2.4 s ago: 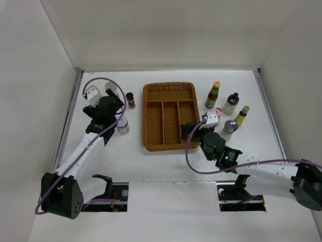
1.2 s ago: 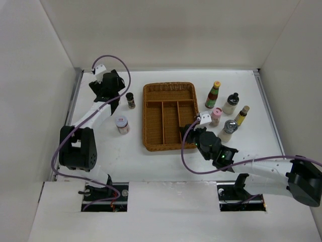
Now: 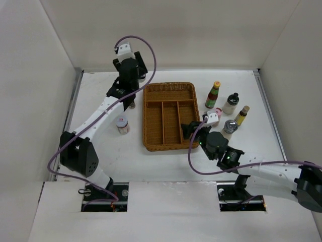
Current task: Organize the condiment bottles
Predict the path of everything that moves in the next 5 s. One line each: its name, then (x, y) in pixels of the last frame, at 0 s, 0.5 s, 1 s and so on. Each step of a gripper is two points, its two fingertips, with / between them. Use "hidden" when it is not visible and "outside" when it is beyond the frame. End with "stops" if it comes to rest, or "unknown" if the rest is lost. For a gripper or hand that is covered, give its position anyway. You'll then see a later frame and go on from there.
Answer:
silver-lidded jar with blue label: (140, 72) hidden hidden hidden (153, 90) (153, 90) (153, 90) (153, 90) hidden (153, 90) (153, 90)
robot's left gripper: (128, 66)/(140, 62) (151, 79)/(161, 78) (148, 85)/(160, 84) (144, 73)/(162, 70) (123, 92)/(135, 88) (122, 96)/(135, 92) (125, 98)/(134, 95) (125, 92)/(132, 90) (148, 93)/(156, 93) (153, 105)/(160, 105) (152, 103)/(159, 103)
robot's right gripper: (181, 123)/(191, 121) (186, 121)/(196, 119) (185, 121)/(198, 119) (194, 118)/(197, 118) (190, 115)/(203, 115) (186, 119)/(199, 118) (183, 120)/(196, 119) (183, 121)/(196, 119) (185, 120)/(198, 119) stops

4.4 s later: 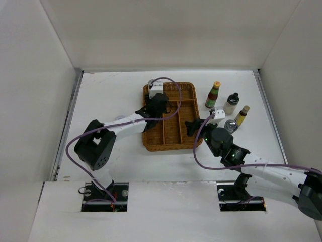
short white-lidded jar: (122, 125) (122, 125) (122, 125) (122, 125) hidden hidden hidden hidden hidden (154, 123) (154, 123)
robot's left gripper: (154, 104)/(161, 104) (152, 103)/(159, 103) (149, 104)/(161, 104) (142, 99)/(157, 98) (110, 121)/(126, 115) (115, 123)/(126, 119) (127, 114)/(139, 112) (147, 119)/(158, 120) (148, 119)/(163, 120) (133, 107)/(152, 104) (117, 119)/(134, 111)
robot's right gripper: (186, 121)/(198, 120) (186, 121)/(198, 120) (186, 121)/(199, 119) (186, 121)/(199, 119) (184, 121)/(200, 119) (183, 122)/(198, 120) (184, 122)/(197, 120) (187, 121)/(195, 120) (188, 120)/(203, 119) (212, 114)/(230, 119) (226, 121)/(243, 128)

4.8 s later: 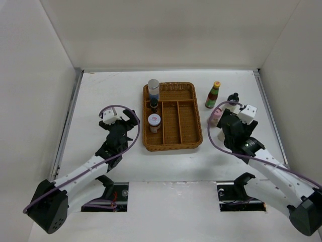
salt grinder with shiny lid: (228, 131) (227, 130) (226, 130) (208, 118) (188, 102) (171, 87) (171, 90) stops
robot's left gripper: (117, 117)/(133, 110) (119, 119)/(135, 111) (120, 119)/(136, 111) (120, 119)/(135, 112) (119, 120)/(135, 113) (120, 121)/(136, 114) stops
robot's right gripper: (226, 118)/(243, 126) (225, 119)/(238, 124) (224, 119)/(235, 124) (210, 108)/(223, 111) (167, 83)/(180, 83) (167, 78)/(178, 78) (164, 81)/(178, 82) (209, 59)/(221, 62) (212, 80)/(227, 83) (214, 84)/(220, 86) (210, 72)/(217, 73)

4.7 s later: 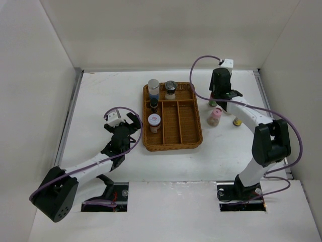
green-labelled sauce bottle with yellow cap: (215, 94) (202, 91) (189, 89) (184, 88) stops
pink-capped spice jar: (215, 117) (215, 117) (215, 117) (215, 117) (215, 117) (215, 117) hidden hidden (170, 108) stops
robot's right gripper: (215, 82)/(222, 83) (193, 65)/(200, 65) (182, 78)/(188, 78) (179, 79)/(190, 79) (184, 73)/(200, 73) (213, 106)/(228, 111) (213, 109)/(222, 112) (178, 94)/(188, 94) (166, 105)/(175, 104) (183, 94)/(193, 94) (244, 100)/(257, 108)

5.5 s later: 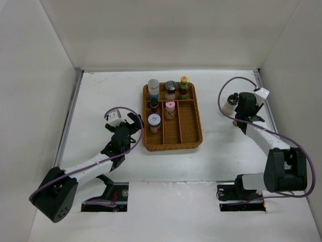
small yellow-labelled bottle: (241, 116) (217, 110) (190, 111) (171, 123) stops
white bottle with black cap: (231, 104) (231, 104) (231, 104) (231, 104) (231, 104) (231, 104) hidden hidden (217, 97) (188, 104) (187, 107)
robot's left gripper: (123, 121)/(139, 114) (124, 121)/(139, 115) (123, 121)/(138, 114) (120, 121)/(135, 113) (119, 121)/(135, 113) (119, 121)/(134, 113) (120, 121)/(135, 113) (120, 121)/(136, 113) (120, 121)/(136, 113) (113, 123)/(126, 113) (114, 127)/(128, 117)
robot's right gripper: (244, 107)/(251, 111) (228, 103)/(234, 105) (178, 102)/(184, 102) (168, 116)/(174, 115) (164, 119)/(176, 116) (202, 94)/(218, 98) (227, 100)/(242, 106) (227, 98)/(238, 103) (214, 91)/(226, 95) (183, 99)/(195, 99) (180, 101)/(196, 101)

